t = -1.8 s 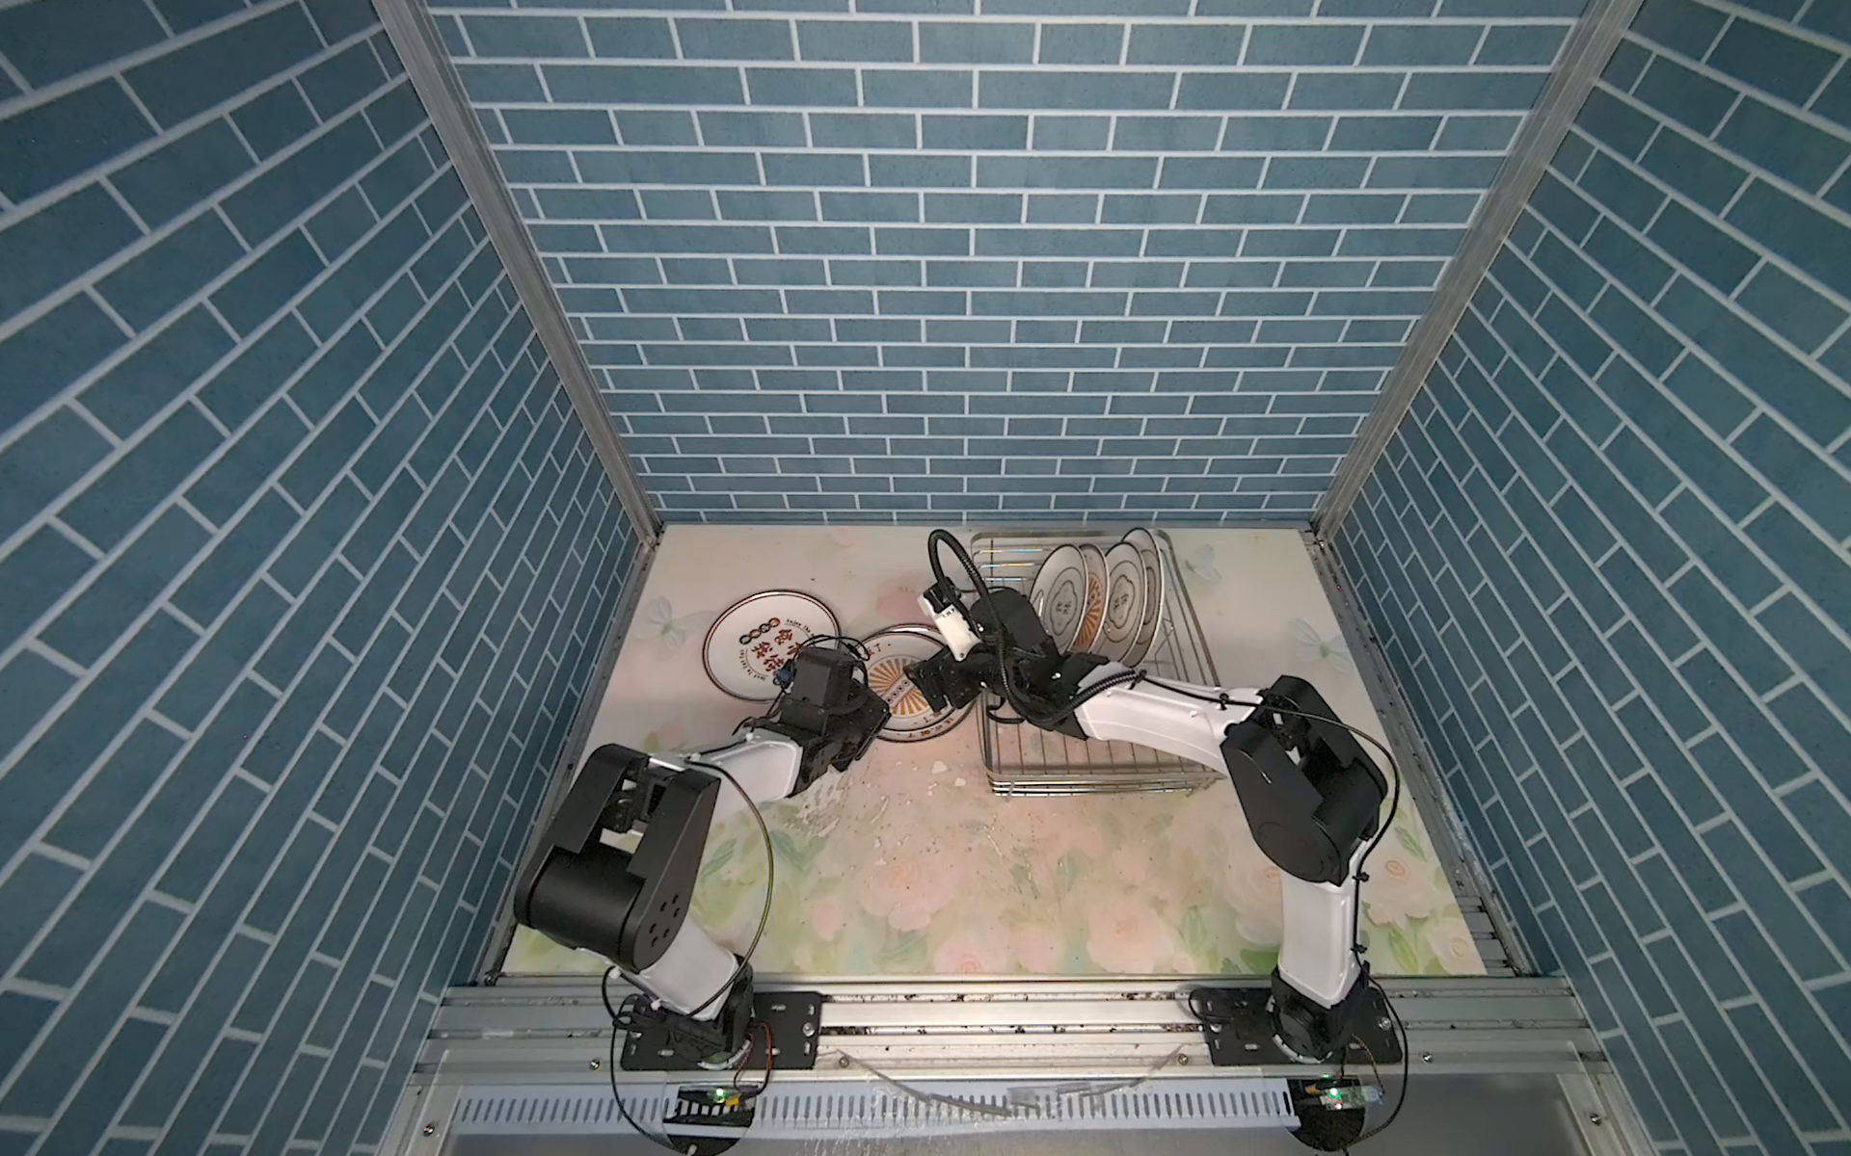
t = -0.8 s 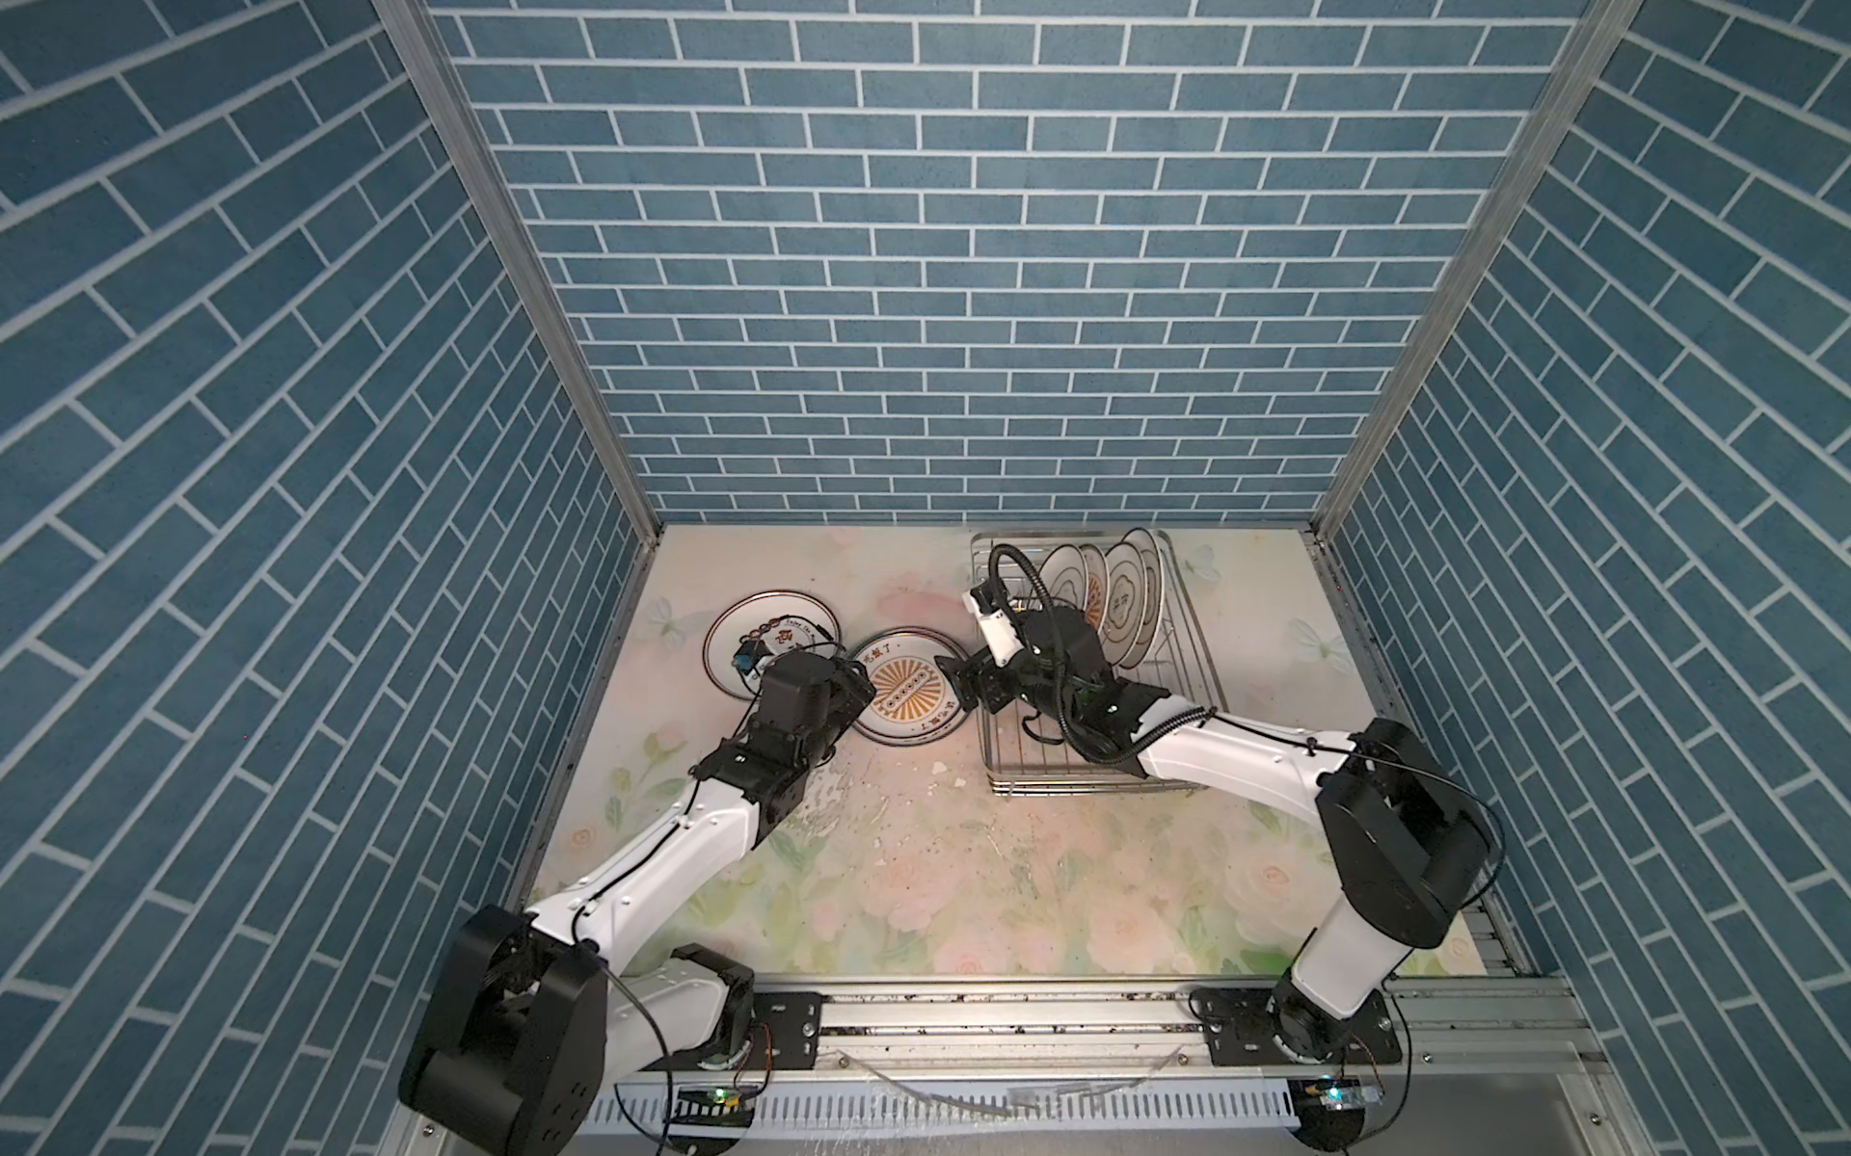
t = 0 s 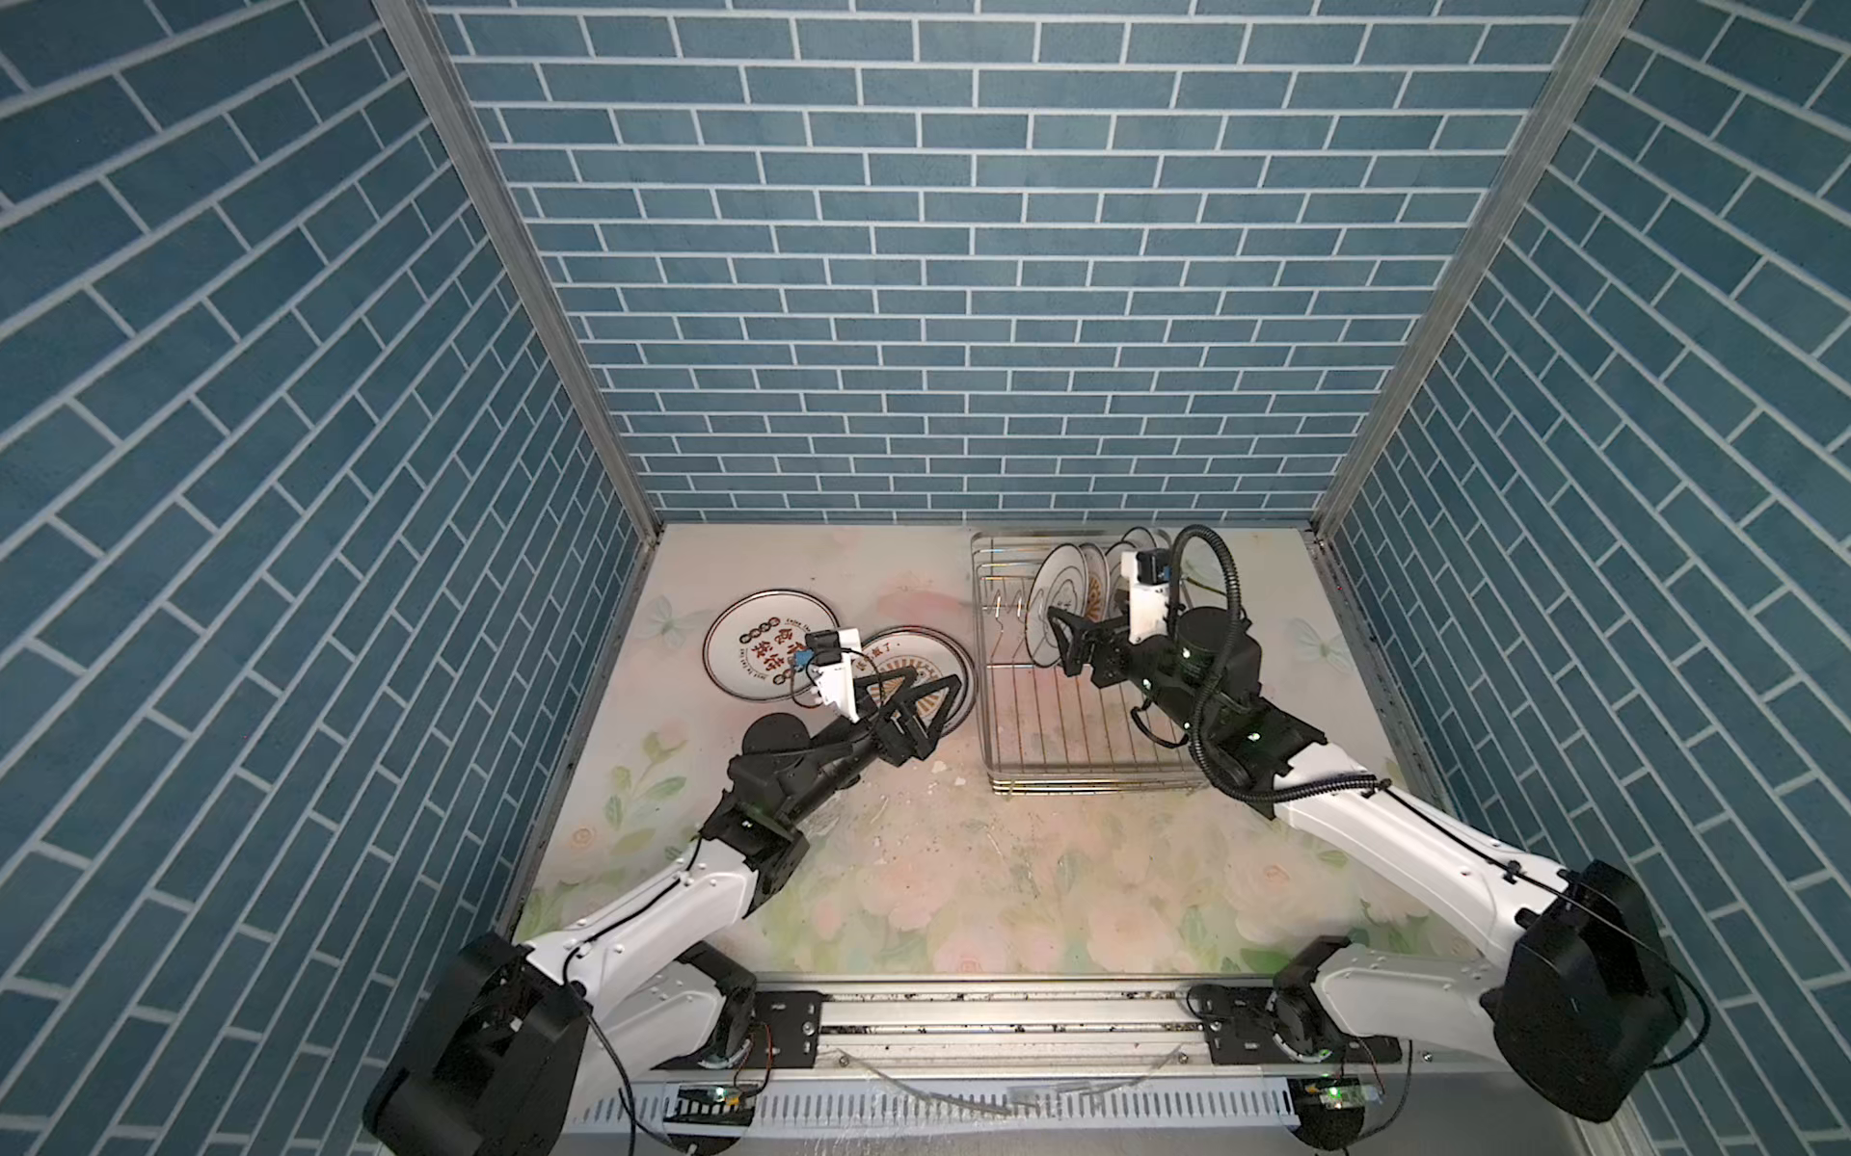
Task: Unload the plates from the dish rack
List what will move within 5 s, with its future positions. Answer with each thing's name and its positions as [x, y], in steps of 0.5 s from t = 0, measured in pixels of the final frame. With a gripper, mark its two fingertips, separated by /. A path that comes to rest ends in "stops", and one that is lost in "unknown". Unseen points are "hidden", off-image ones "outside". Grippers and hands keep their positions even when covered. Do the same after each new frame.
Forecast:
orange sunburst plate: [1085, 601] [1085, 601] [1085, 601] [1085, 601] [1085, 601] [1086, 600] [1087, 598] [1111, 582] [1137, 573] [1108, 600] [1075, 628]
robot's left gripper: [917, 671]/[958, 682] [995, 668]/[1043, 708] [1005, 669]/[1055, 704] [997, 666]/[1051, 698] [992, 669]/[1047, 699] [983, 669]/[1040, 699] [974, 665]/[1033, 695] [966, 664]/[1026, 692] [957, 670]/[1016, 697] stops
robot's right gripper: [1050, 612]/[1114, 597] [1092, 605]/[1133, 604] [1103, 584]/[1123, 584] [1103, 576]/[1114, 576] [1100, 576]/[1111, 576] [1101, 573]/[1107, 573] [1105, 564]/[1110, 563] [1146, 531]/[1152, 530] [1177, 547]/[1184, 546] [1169, 575]/[1175, 574] [1130, 596]/[1134, 594]

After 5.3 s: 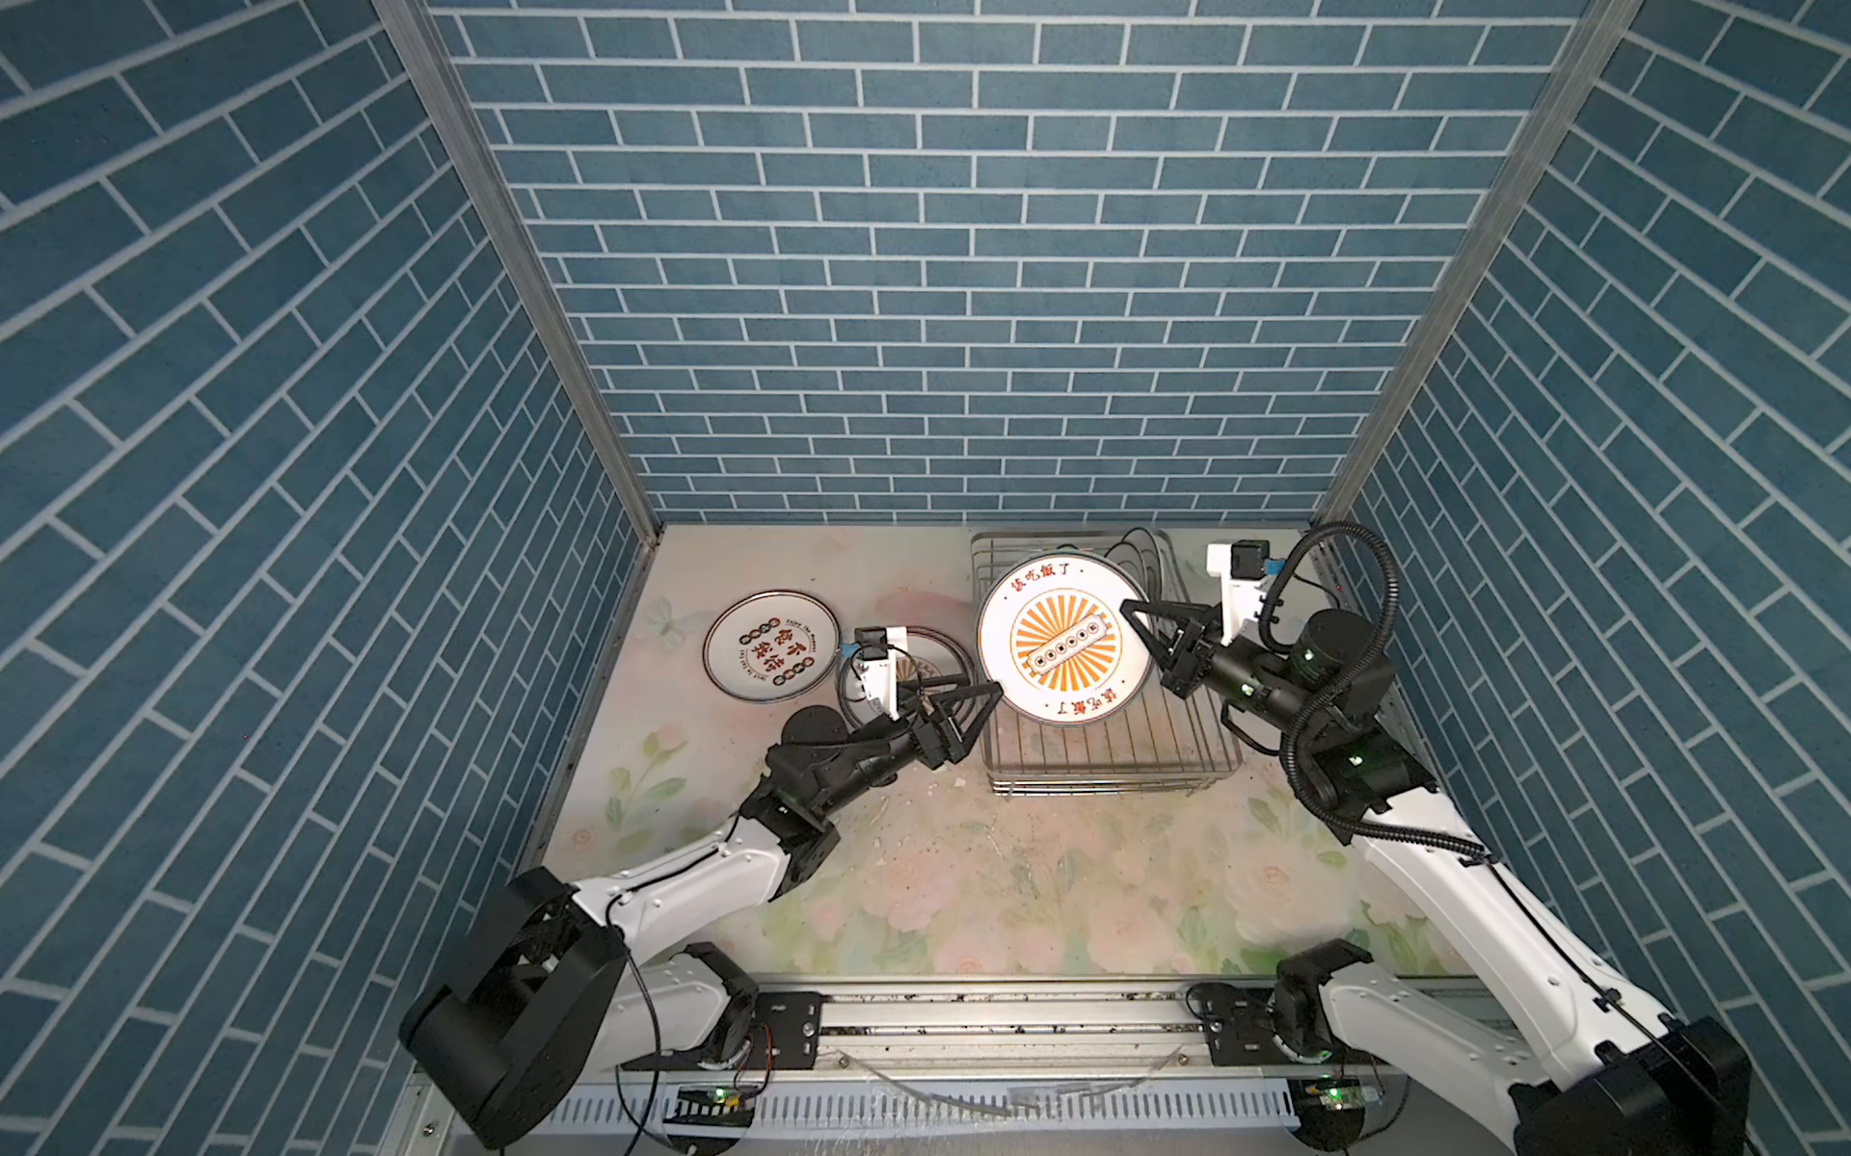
orange sunburst plate: [1064, 639] [1047, 647] [1046, 647] [1044, 647] [1038, 650] [989, 639] [926, 648] [878, 662] [887, 685] stops
robot's left gripper: [968, 678]/[999, 689] [969, 676]/[988, 680] [979, 675]/[987, 675] [986, 672]/[989, 672] [981, 673]/[984, 672] [939, 670]/[942, 669] [876, 679]/[879, 677] [842, 706]/[844, 703] [852, 723]/[854, 720] [869, 722]/[871, 718] [870, 721]/[872, 717]
robot's right gripper: [1126, 603]/[1129, 602] [1105, 610]/[1107, 609] [1101, 613]/[1103, 612] [1099, 612]/[1101, 611] [1078, 627]/[1111, 612] [1076, 630]/[1127, 611] [983, 665]/[1038, 618] [922, 670]/[974, 618] [908, 672]/[958, 622] [905, 682]/[954, 634] [903, 683]/[952, 636]

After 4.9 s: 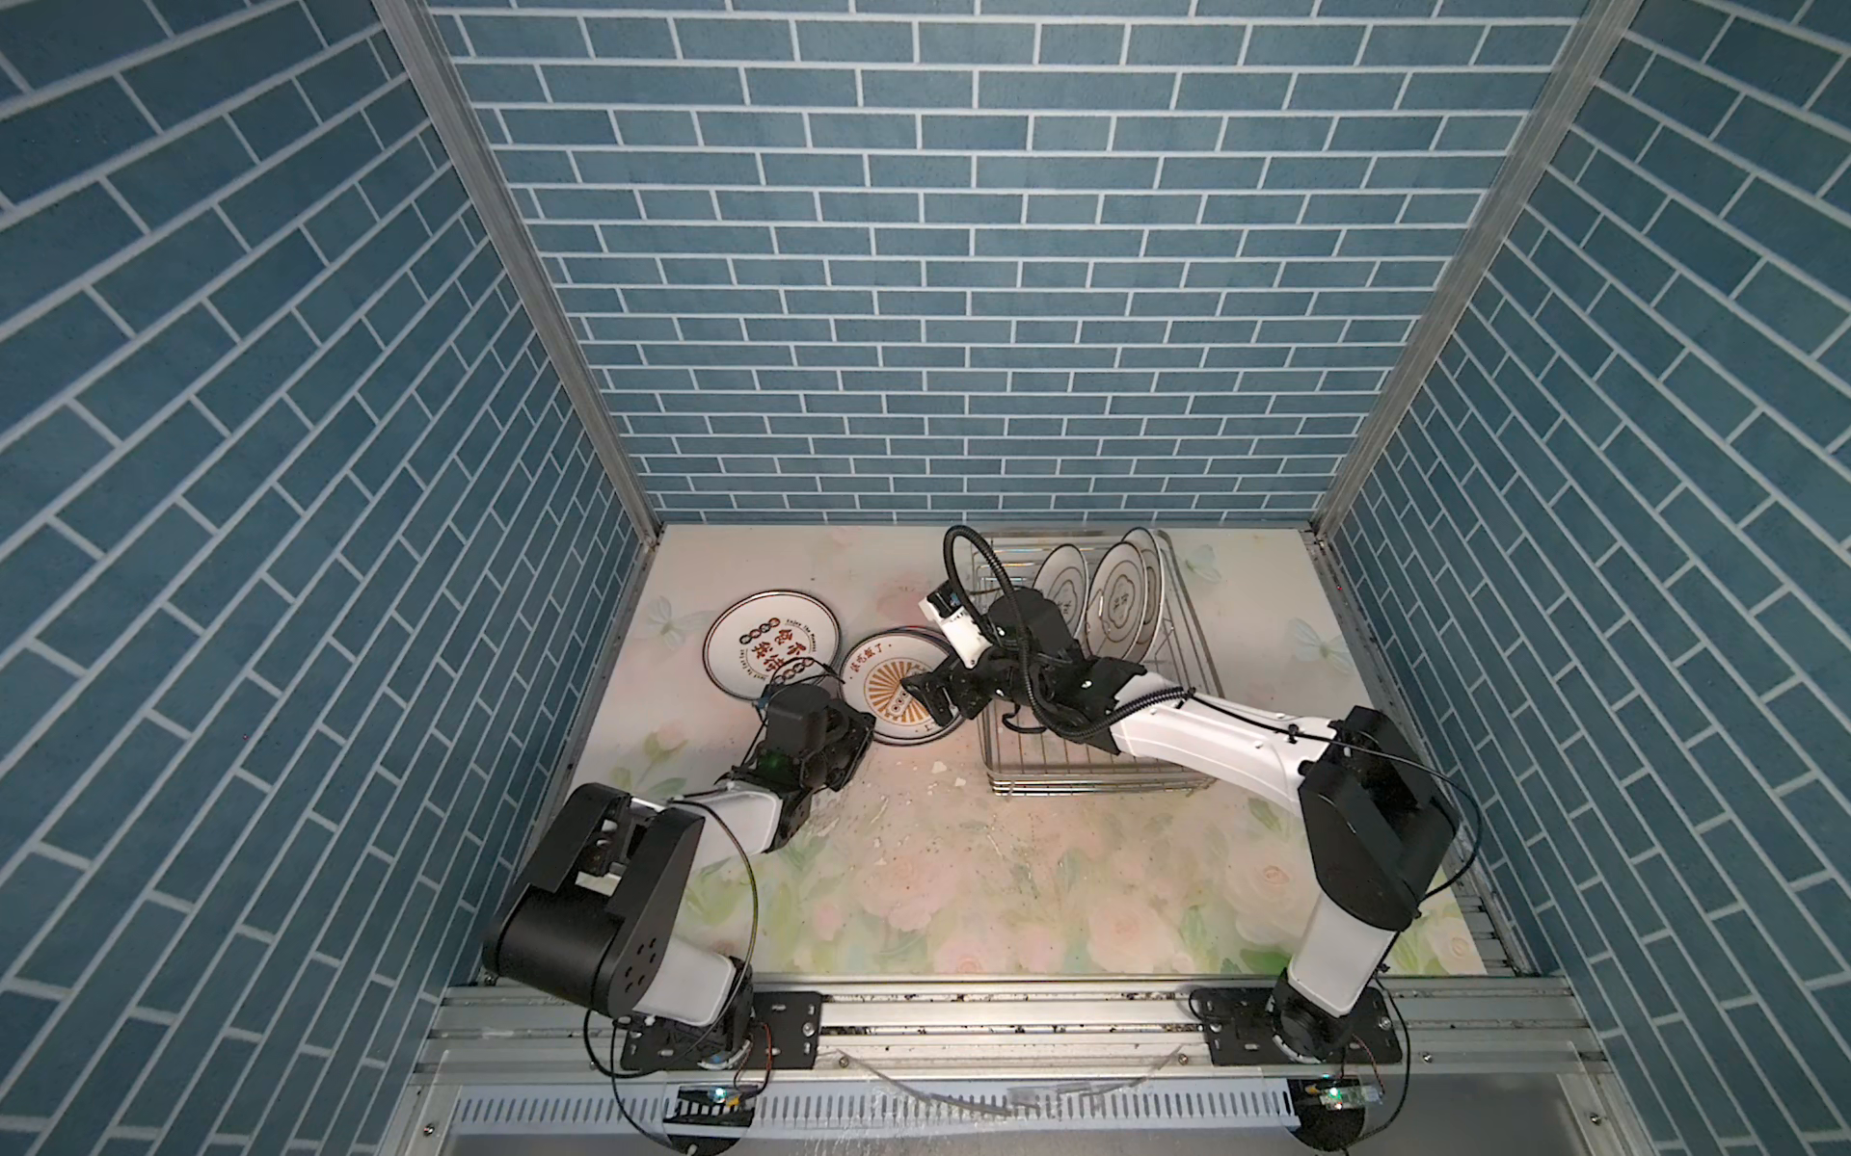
robot's left gripper: [871, 721]/[873, 717] [869, 718]/[871, 714] [873, 717]/[876, 712] [870, 722]/[877, 709] [861, 726]/[873, 708] [833, 718]/[862, 678] [869, 685]/[927, 669] [975, 640]/[1033, 673] [1008, 648]/[1062, 699] [1015, 651]/[1069, 694] [1025, 649]/[1080, 687]
robot's right gripper: [903, 683]/[953, 635] [903, 686]/[952, 639] [900, 683]/[949, 636] [900, 687]/[948, 641] [902, 694]/[950, 649] [912, 692]/[963, 649] [970, 648]/[1029, 617] [1071, 586]/[1141, 575] [1141, 577]/[1181, 579] [1152, 559]/[1173, 560] [1151, 565]/[1166, 566]

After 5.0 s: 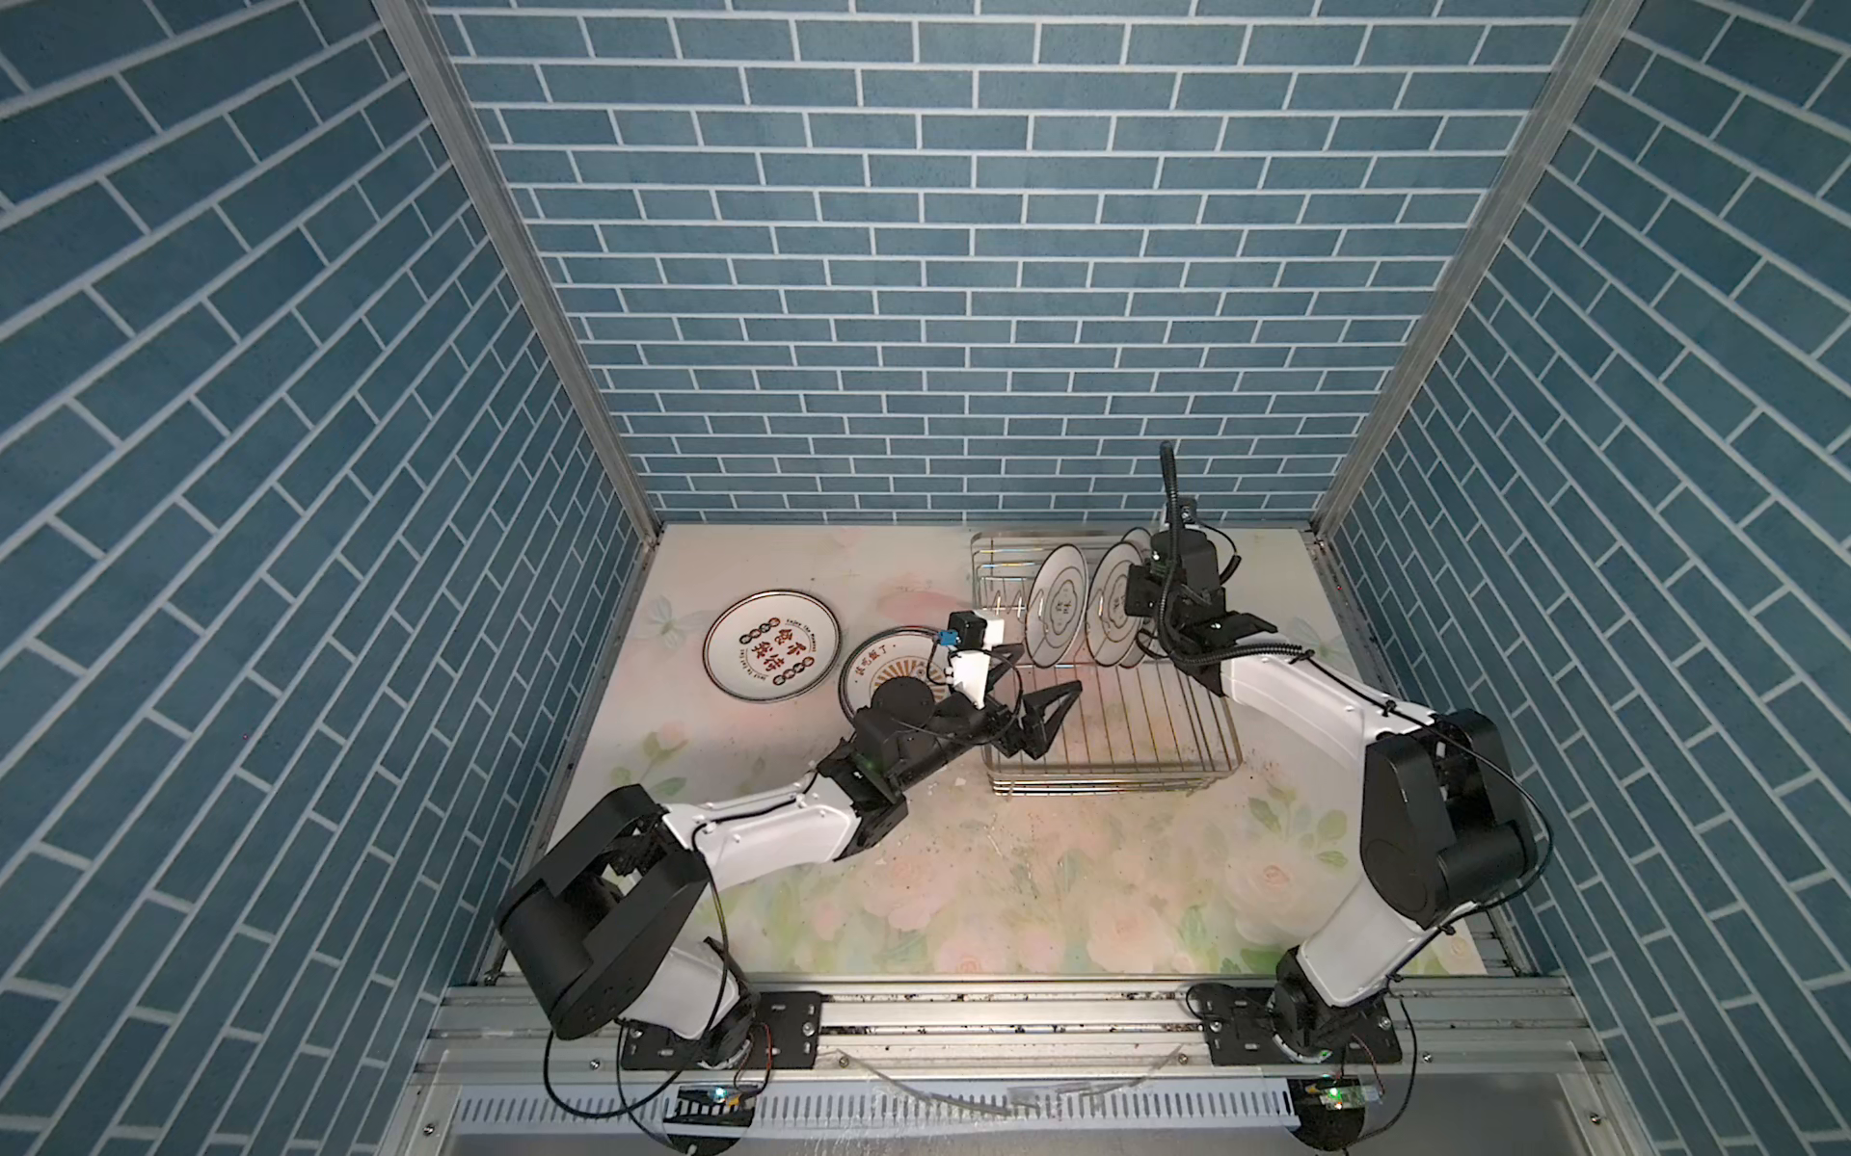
white plate with black flower outline: [1134, 595] [1134, 595] [1139, 595] [1139, 590] [1145, 575] [1163, 549] [1188, 526] [1133, 576] [1053, 651] [1032, 656] [1027, 654]
robot's left gripper: [1025, 649]/[1080, 687] [1025, 646]/[1079, 683] [1016, 643]/[1072, 676] [1001, 645]/[1060, 675] [995, 646]/[1055, 674] [987, 647]/[1048, 674] [966, 645]/[1029, 663] [970, 658]/[1020, 679] [960, 670]/[1001, 682] [956, 685]/[971, 688] [959, 690]/[974, 692]
robot's right gripper: [1151, 565]/[1166, 566] [1161, 567]/[1170, 567] [1162, 567]/[1169, 567] [1155, 553]/[1161, 552] [1152, 535]/[1159, 534] [1186, 499]/[1194, 498] [1226, 503]/[1234, 503] [1181, 549]/[1189, 547] [1105, 614]/[1111, 611] [1086, 611]/[1091, 608] [1080, 608]/[1084, 605]

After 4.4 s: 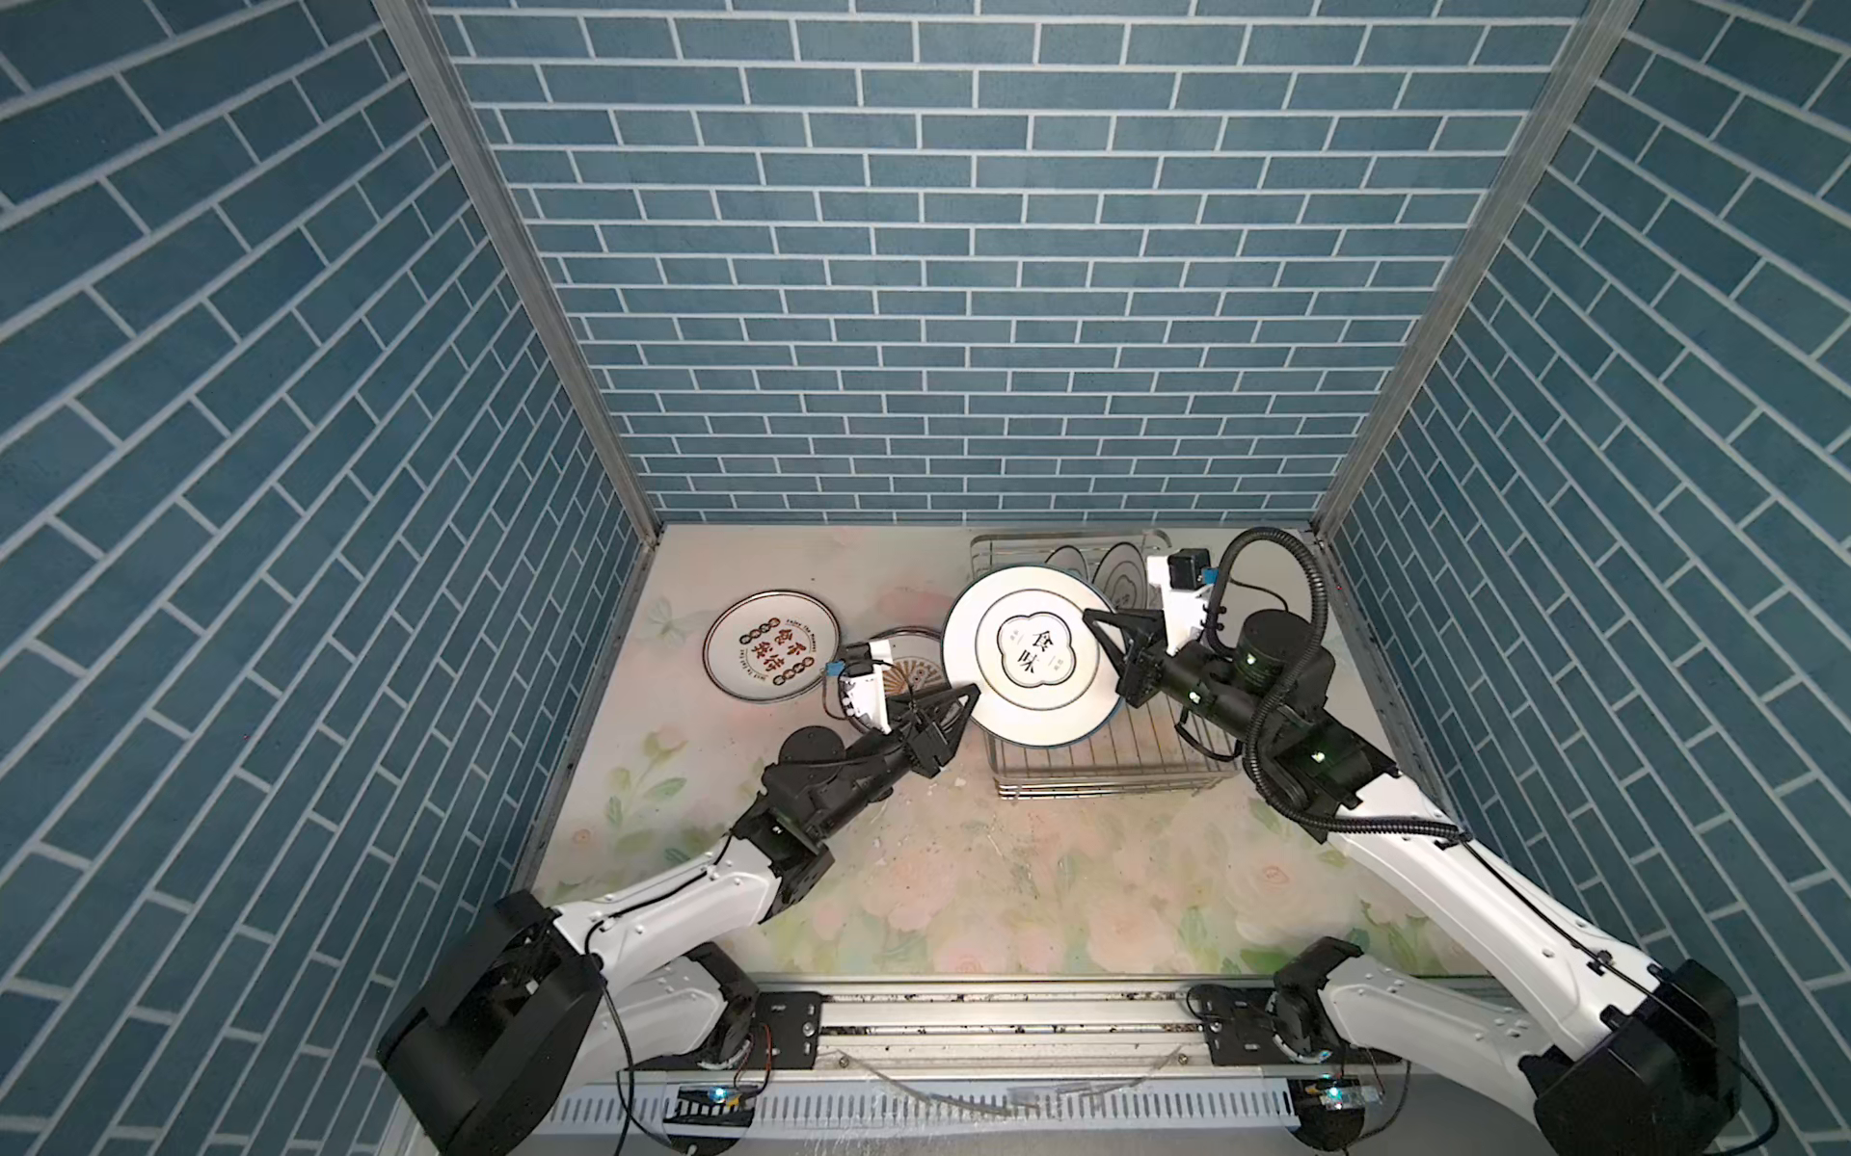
white plate with black flower outline: [1032, 656] [1028, 654] [1023, 652] [1018, 650] [997, 657] [916, 656] [848, 720] [808, 767] [794, 788] stops
robot's left gripper: [959, 686]/[977, 689] [955, 688]/[969, 689] [963, 688]/[969, 689] [962, 683]/[965, 683] [952, 691]/[955, 691] [864, 703]/[868, 700] [805, 767]/[809, 762] [759, 810]/[763, 805] [748, 828]/[753, 823] [748, 815]/[753, 810] [745, 812]/[750, 806]
robot's right gripper: [1088, 613]/[1092, 610] [1080, 609]/[1084, 607] [1075, 611]/[1079, 609] [1068, 608]/[1075, 605] [1041, 617]/[1080, 596] [1033, 627]/[1074, 591] [1010, 713]/[1024, 644] [936, 750]/[951, 685] [931, 752]/[948, 688] [914, 768]/[928, 706] [903, 763]/[917, 701]

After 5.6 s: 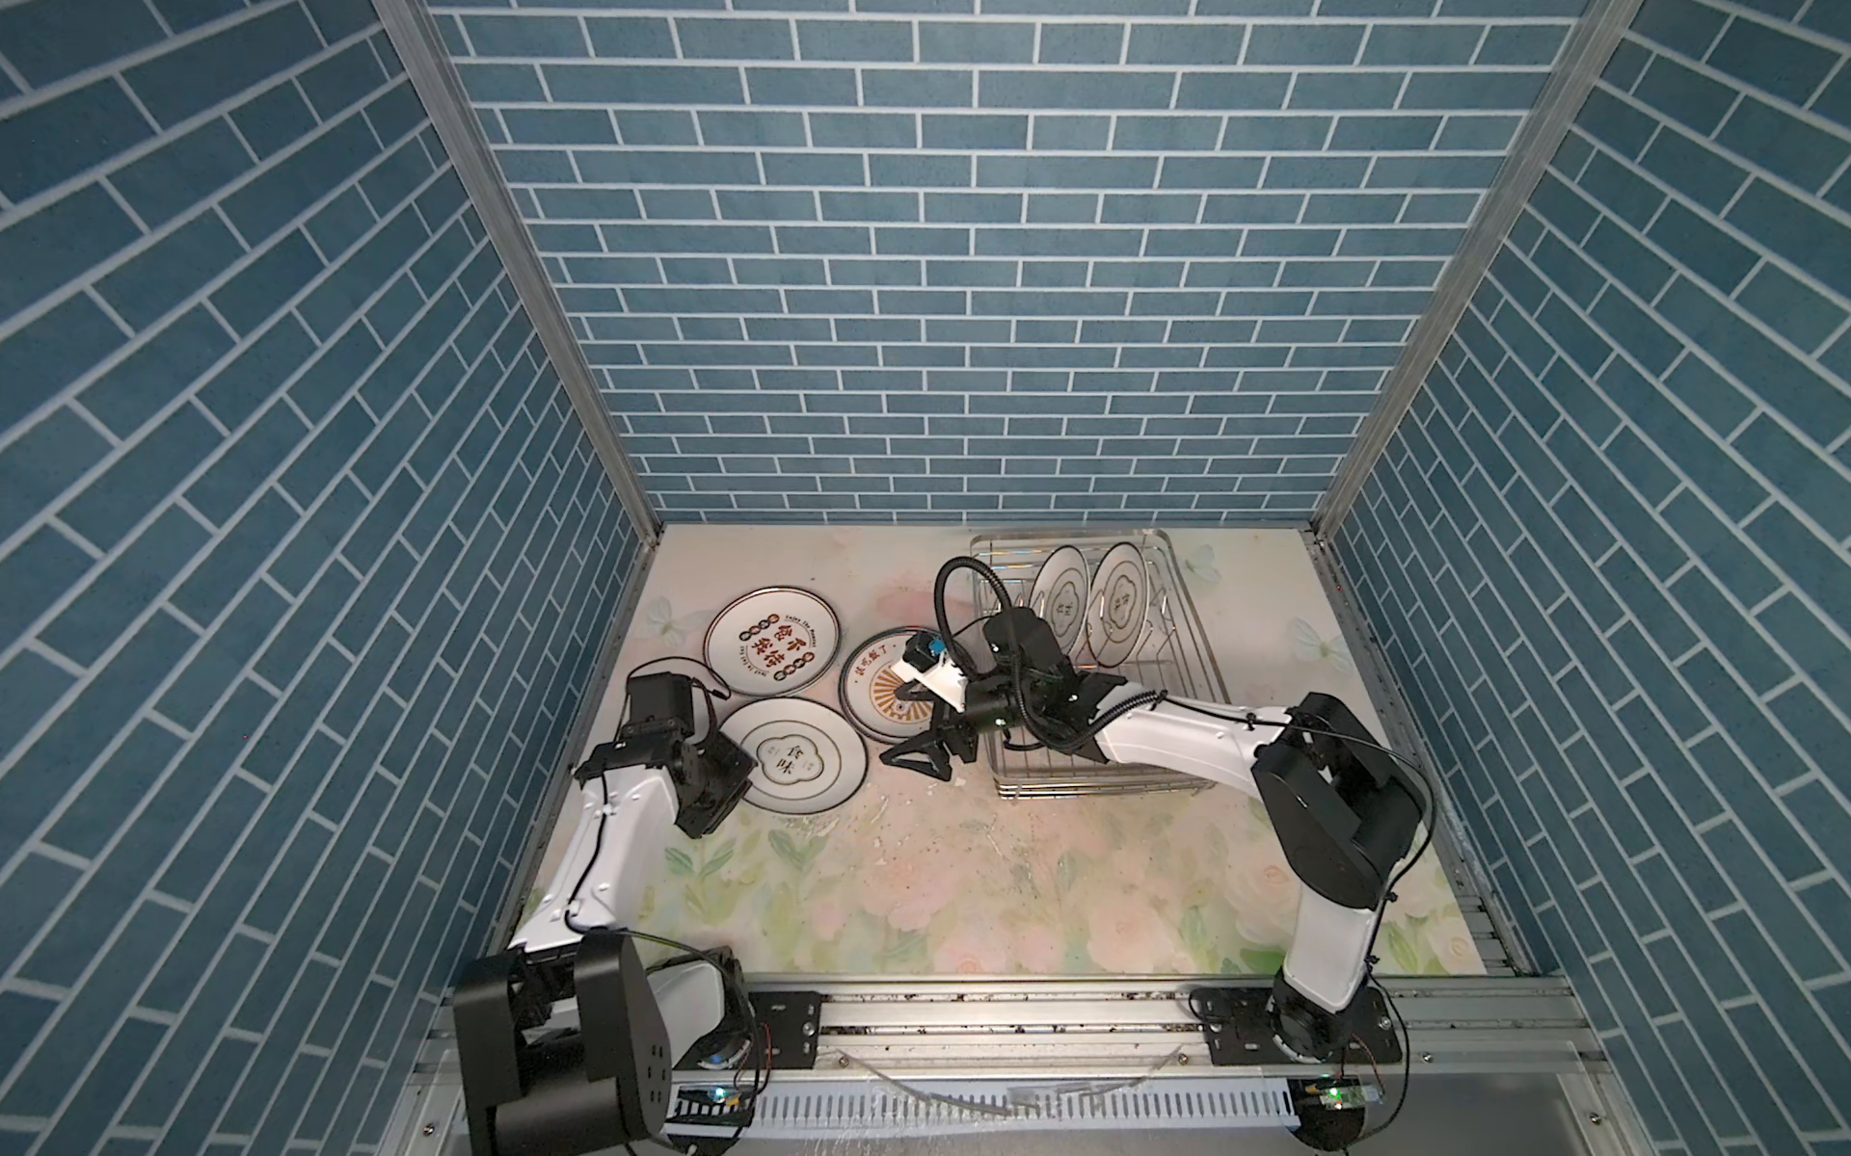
robot's left gripper: [739, 794]/[745, 787] [732, 795]/[739, 787] [728, 796]/[737, 785] [720, 803]/[733, 791] [713, 826]/[729, 814] [696, 824]/[722, 805] [681, 760]/[741, 698] [823, 688]/[882, 660] [909, 664]/[975, 667] [943, 660]/[1004, 671] [934, 666]/[996, 672]
robot's right gripper: [882, 760]/[896, 698] [873, 755]/[889, 697] [825, 758]/[840, 709] [817, 784]/[828, 740] [812, 781]/[824, 739] [810, 776]/[822, 732] [810, 706]/[840, 633] [960, 610]/[1020, 573] [1052, 578]/[1119, 568] [1081, 571]/[1115, 568] [1079, 575]/[1096, 573]

